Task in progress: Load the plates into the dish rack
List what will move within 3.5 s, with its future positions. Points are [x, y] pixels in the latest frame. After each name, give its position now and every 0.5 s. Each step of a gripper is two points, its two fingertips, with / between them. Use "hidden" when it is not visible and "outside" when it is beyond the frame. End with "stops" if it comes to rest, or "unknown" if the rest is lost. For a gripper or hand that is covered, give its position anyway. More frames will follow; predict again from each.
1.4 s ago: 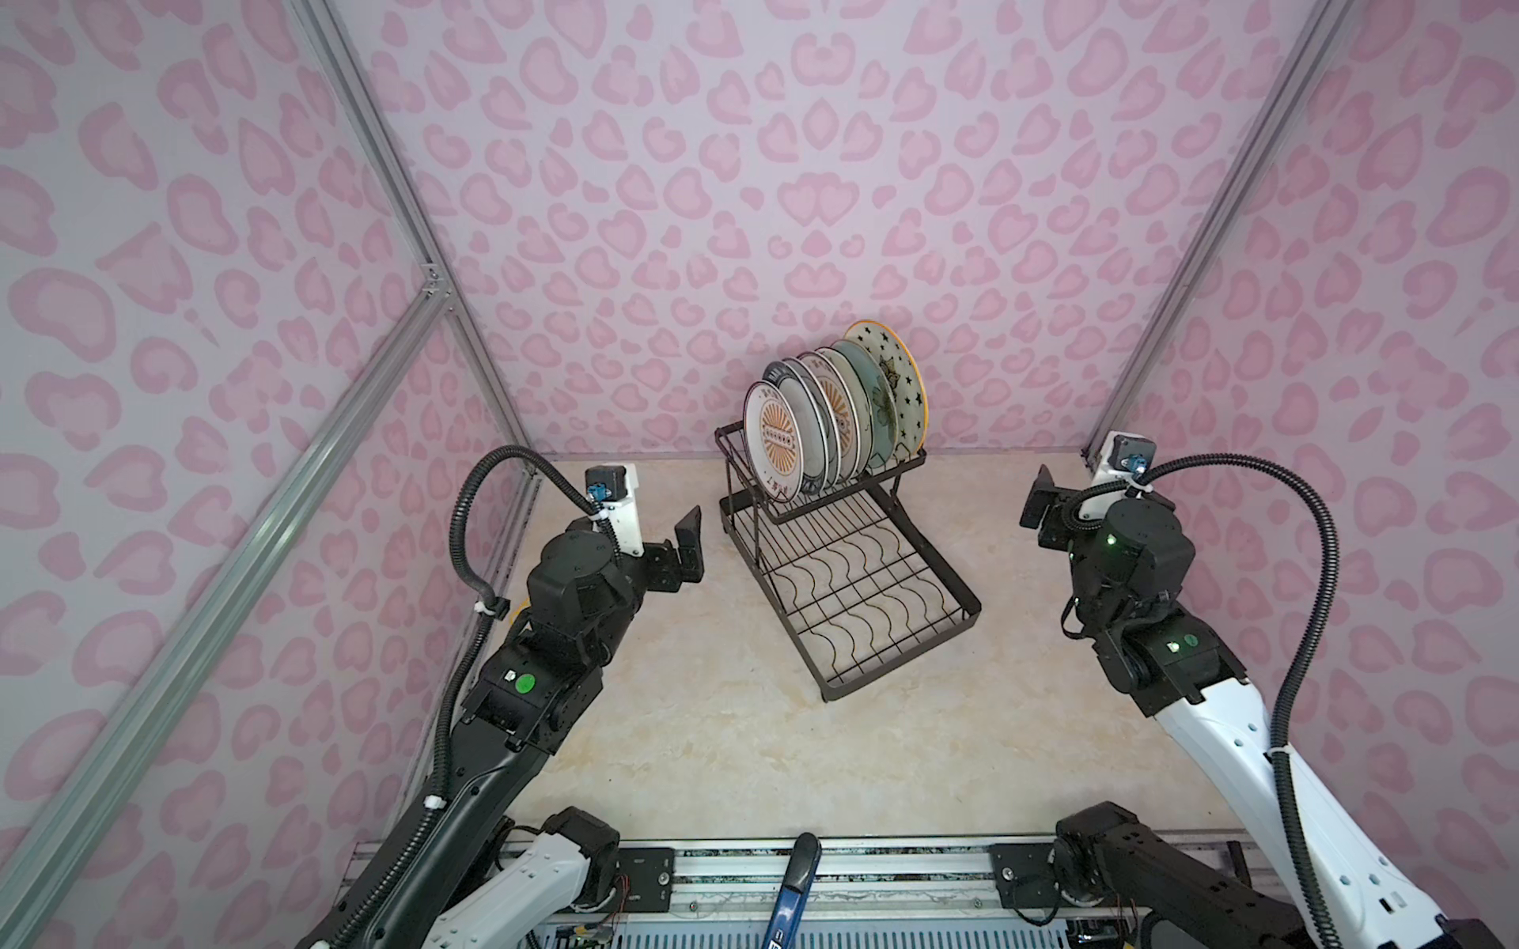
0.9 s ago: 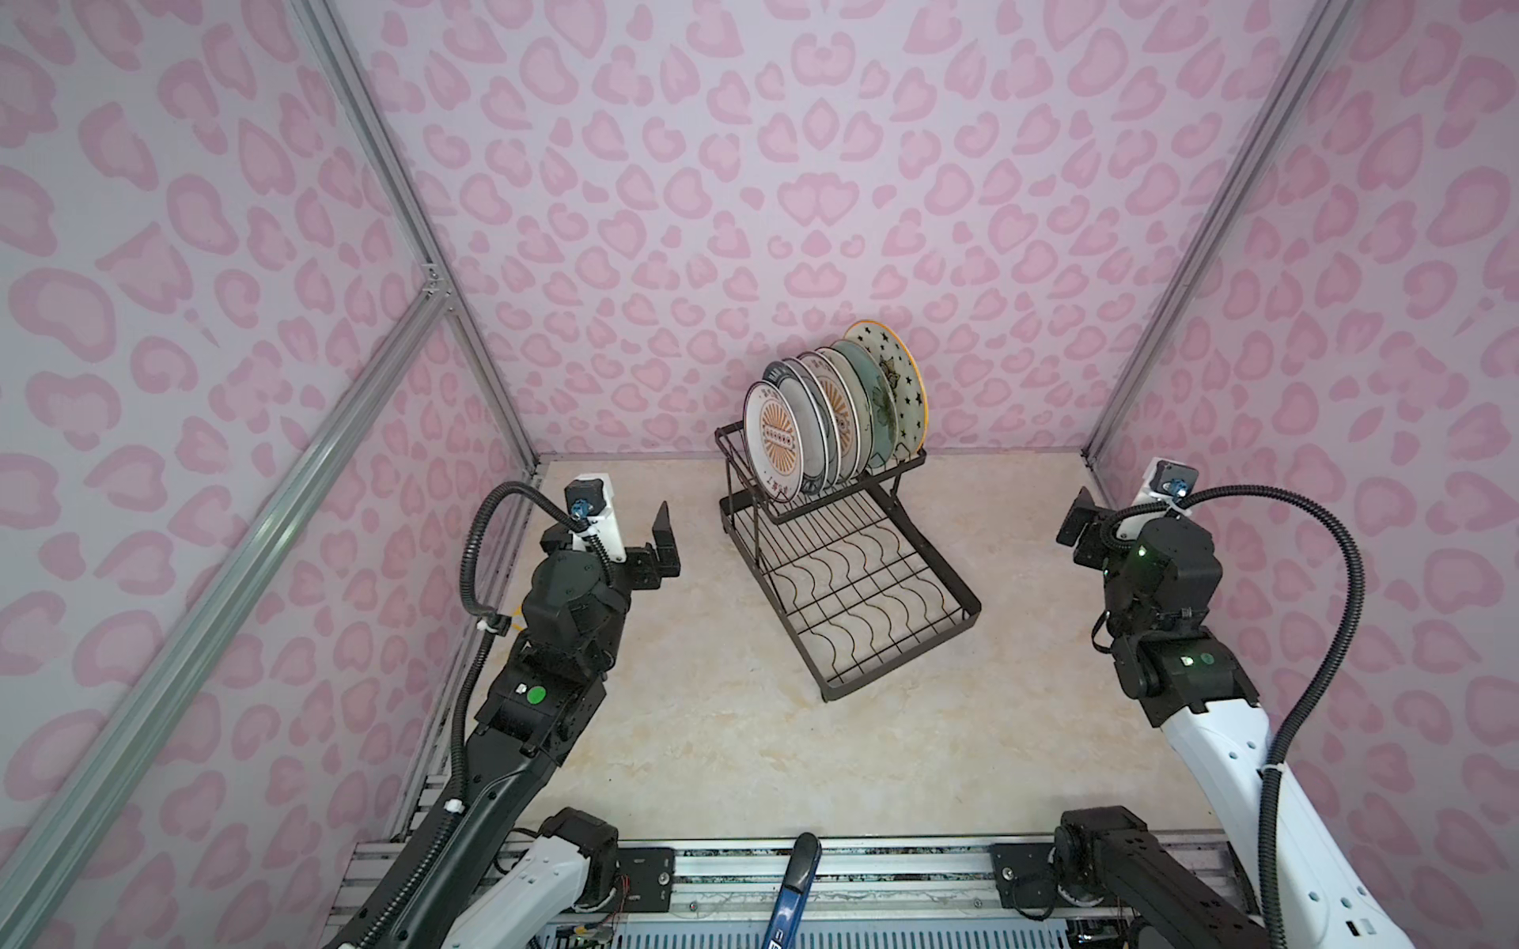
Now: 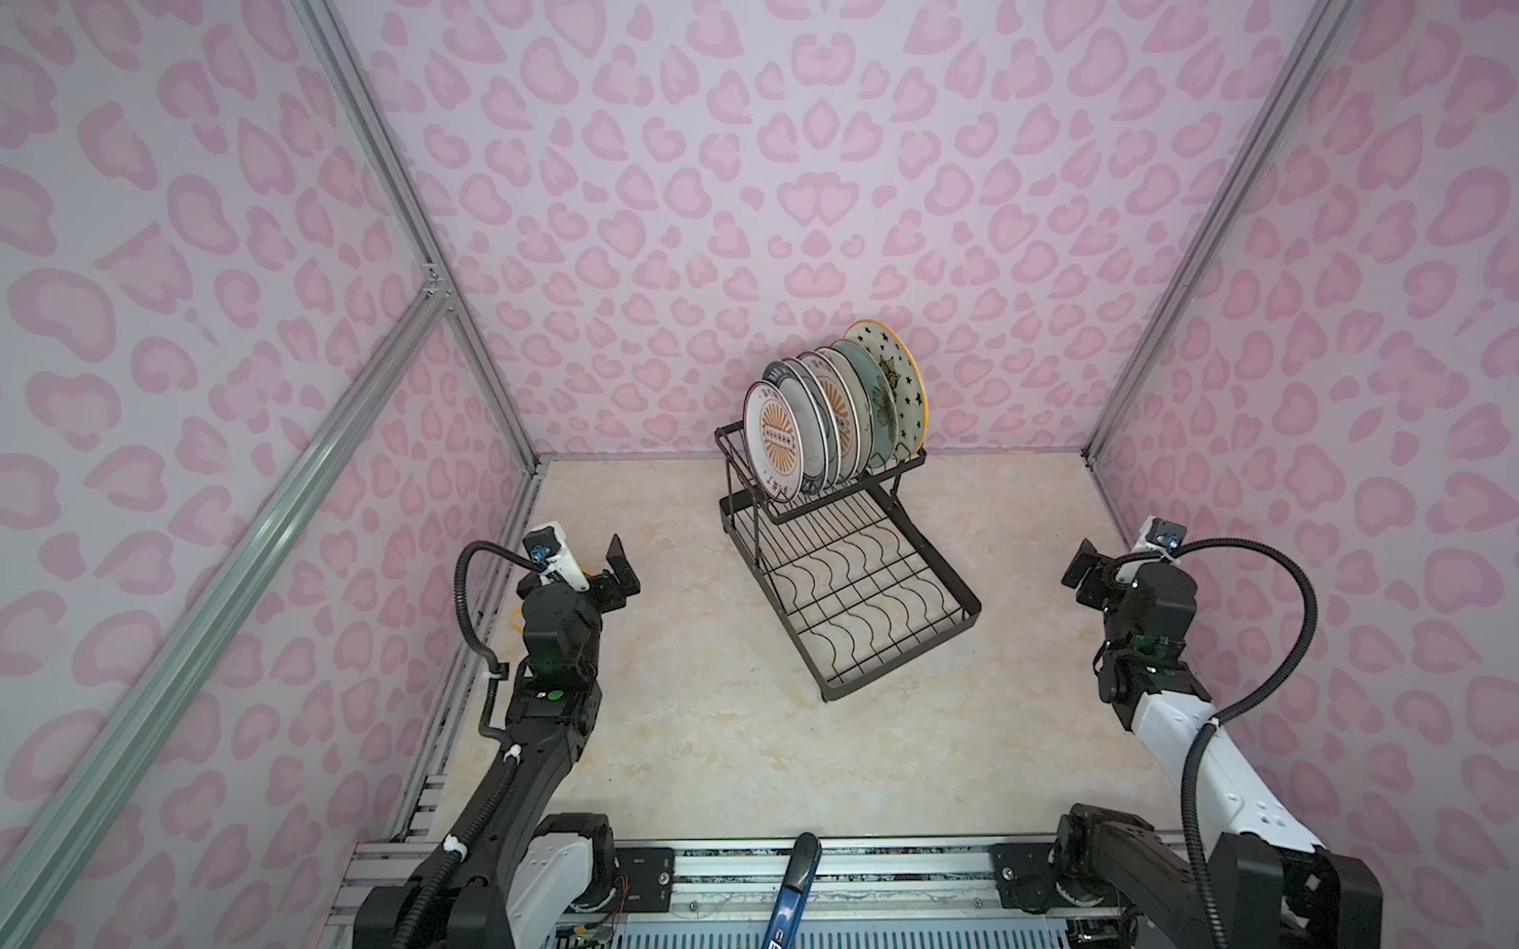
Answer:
robot's left gripper: [553, 556]/[615, 538] [552, 583]/[610, 564] [565, 596]/[623, 584] [589, 576]/[646, 574] stops
robot's right gripper: [1087, 544]/[1155, 567] [1080, 552]/[1144, 576] [1081, 553]/[1143, 578] [1075, 555]/[1136, 579] [1076, 560]/[1138, 583] [1062, 565]/[1122, 585] [1010, 579]/[1069, 589] [1011, 575]/[1072, 585]

